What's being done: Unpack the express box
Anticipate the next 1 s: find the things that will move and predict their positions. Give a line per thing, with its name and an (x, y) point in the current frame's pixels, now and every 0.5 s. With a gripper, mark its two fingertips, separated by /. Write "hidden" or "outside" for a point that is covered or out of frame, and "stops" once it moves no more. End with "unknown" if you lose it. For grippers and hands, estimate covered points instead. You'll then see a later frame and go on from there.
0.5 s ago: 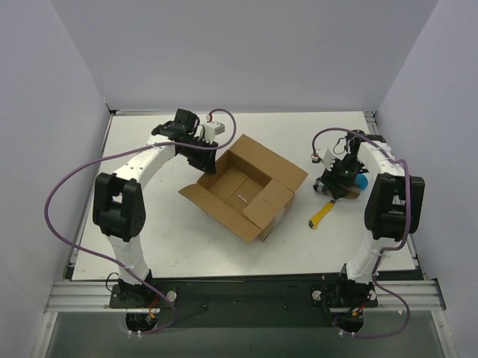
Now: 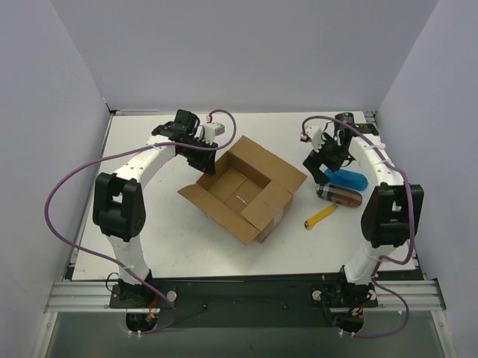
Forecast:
open cardboard box: (243, 190) (239, 178) (238, 178)
left gripper: (213, 173)/(207, 172) (210, 160)/(204, 159) (203, 134)/(196, 139)
right gripper: (321, 183)/(306, 165) (299, 172)/(287, 149) (309, 166)/(298, 140)

